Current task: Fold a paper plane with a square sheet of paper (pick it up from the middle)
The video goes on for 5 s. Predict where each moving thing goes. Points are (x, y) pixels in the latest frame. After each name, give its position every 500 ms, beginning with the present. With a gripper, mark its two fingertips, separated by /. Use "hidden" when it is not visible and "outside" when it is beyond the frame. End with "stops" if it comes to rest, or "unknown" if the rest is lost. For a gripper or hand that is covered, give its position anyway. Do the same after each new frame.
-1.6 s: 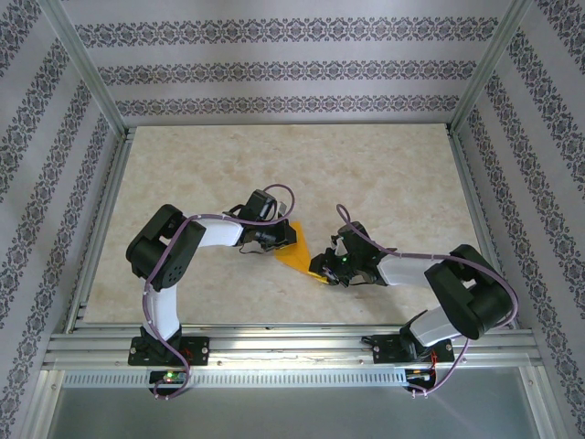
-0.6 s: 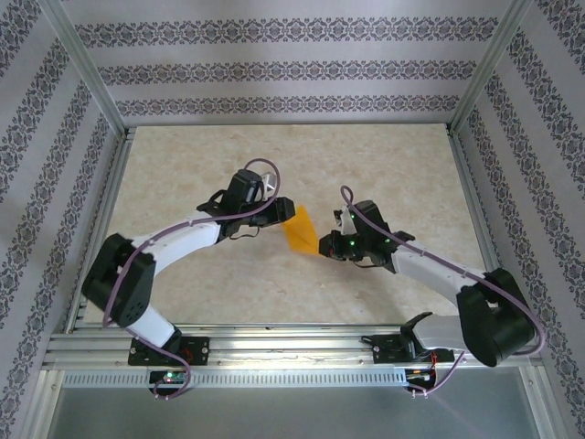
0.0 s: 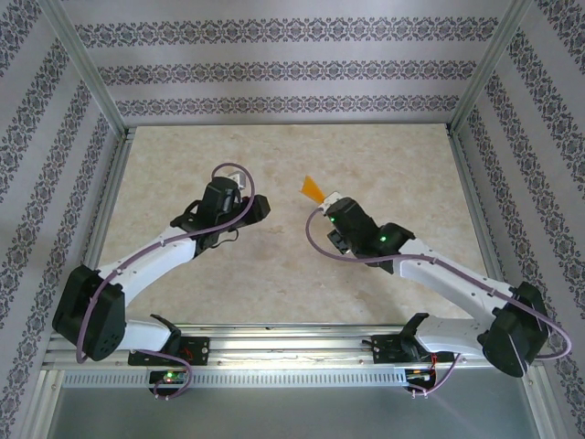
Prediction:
orange folded paper: (314, 193) (311, 215) (316, 219) (320, 214) (302, 230) (295, 235) (297, 239) (299, 240) (301, 241) stops
robot's left gripper: (256, 207)/(266, 204) (241, 211)/(251, 207) (239, 212)/(249, 206) (240, 214)/(251, 208) (238, 213)/(249, 208) (241, 215)/(250, 211) (259, 223)/(263, 220) (285, 232)/(288, 230) (291, 238)/(293, 237) stops
robot's right gripper: (344, 222)/(344, 222) (325, 244)/(325, 244) (322, 247)/(323, 246) (337, 236)/(338, 235) (309, 261)/(312, 256) (302, 247)/(308, 245) (298, 253)/(300, 254) (295, 256)/(297, 258) (297, 254)/(300, 257) (322, 235)/(329, 239) (337, 232)/(344, 237)

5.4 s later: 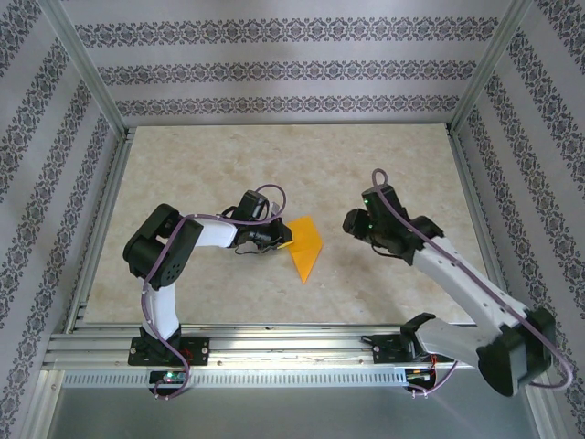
orange folded paper: (304, 244) (312, 246) (311, 246) (311, 246) (309, 246) (307, 245) (310, 246) (309, 245) (313, 238) stops
robot's left gripper: (292, 241)/(293, 240) (302, 238)/(302, 238) (301, 242)/(301, 242) (299, 243)/(299, 243) (299, 243)/(299, 243) (299, 243)/(299, 243) (299, 243)/(299, 243) (298, 241)/(301, 240) (303, 242)/(312, 245) (304, 256)/(315, 264) (303, 254)/(309, 259)
robot's right gripper: (350, 223)/(362, 228) (348, 224)/(365, 237) (326, 238)/(334, 247) (322, 243)/(331, 252) (317, 235)/(324, 243) (315, 234)/(319, 237) (316, 238)/(322, 243) (320, 236)/(320, 236) (323, 229)/(323, 229) stops

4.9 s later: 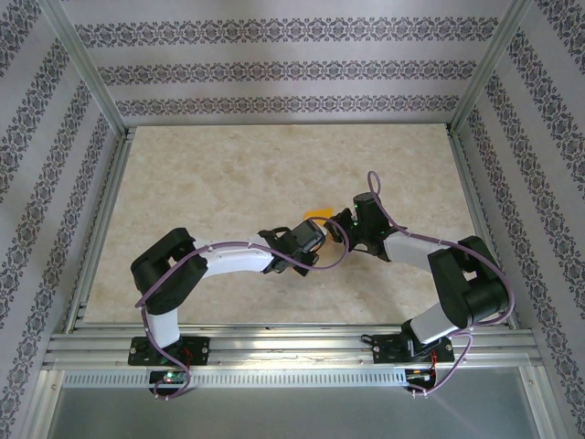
robot's left gripper: (302, 253)/(310, 259) (301, 253)/(307, 258) (302, 253)/(304, 255) (302, 254)/(302, 254) (303, 257)/(303, 257) (311, 260)/(311, 260) (316, 260)/(316, 260) (315, 259)/(315, 259) (313, 258)/(313, 258) stops
robot's right gripper: (325, 227)/(325, 227) (325, 227)/(325, 227) (325, 227)/(325, 227) (325, 221)/(331, 230) (341, 218)/(349, 228) (329, 232)/(335, 239) (324, 239)/(326, 240) (319, 238)/(319, 238) (317, 235)/(317, 235) (314, 234)/(314, 234) (312, 234)/(312, 234)

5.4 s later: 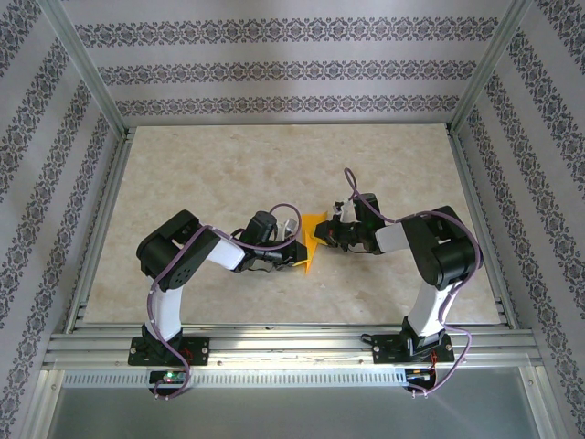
robot's left gripper: (310, 257)/(310, 257) (309, 257)/(309, 257) (309, 257)/(309, 257) (305, 259)/(306, 258) (306, 261)/(307, 260) (304, 265)/(306, 264) (303, 267)/(306, 266) (296, 260)/(303, 259) (314, 245)/(315, 245) (313, 249)/(313, 249) (308, 253)/(308, 253)

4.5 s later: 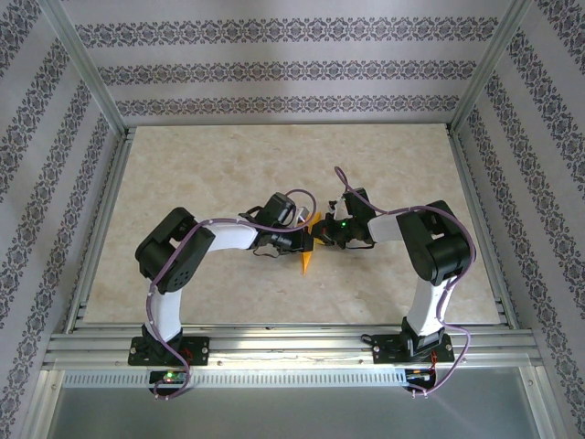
orange folded paper: (308, 237) (307, 243) (306, 248) (306, 252) (307, 252) (308, 252) (307, 252) (303, 256) (301, 259) (298, 262) (295, 265)
robot's left gripper: (313, 249)/(313, 249) (308, 253)/(308, 253) (306, 263)/(306, 263) (306, 266)/(306, 266) (305, 267)/(305, 267) (305, 267)/(305, 267) (305, 267)/(305, 267) (303, 268)/(303, 268) (309, 258)/(310, 258) (303, 270)/(304, 270) (295, 278)/(296, 278)
robot's right gripper: (309, 236)/(309, 236) (311, 235)/(311, 236) (312, 237)/(312, 237) (309, 246)/(309, 246) (316, 238)/(316, 238) (330, 224)/(330, 224) (312, 231)/(312, 231) (314, 244)/(314, 244) stops

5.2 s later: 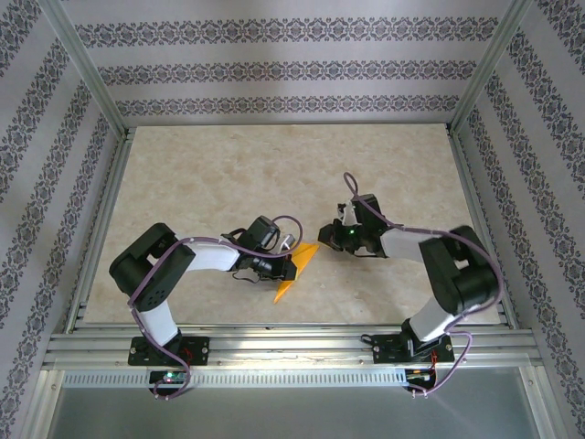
orange folded paper: (294, 266) (298, 261) (298, 261) (297, 261) (297, 261) (297, 260) (296, 260) (296, 260) (298, 258) (300, 258) (302, 255)
robot's left gripper: (296, 278)/(296, 278) (301, 273)/(301, 273) (301, 271)/(302, 271) (293, 282)/(293, 282) (287, 283)/(287, 283) (296, 284)/(297, 284) (286, 296)/(286, 296) (278, 292)/(278, 292) (303, 269)/(303, 269) stops
robot's right gripper: (316, 239)/(317, 239) (302, 256)/(302, 256) (303, 257)/(303, 257) (303, 257)/(303, 257) (304, 257)/(304, 257) (304, 257)/(304, 257) (304, 257)/(304, 257) (303, 257)/(303, 257) (303, 255)/(303, 255) (314, 246)/(314, 246) (328, 223)/(328, 223)

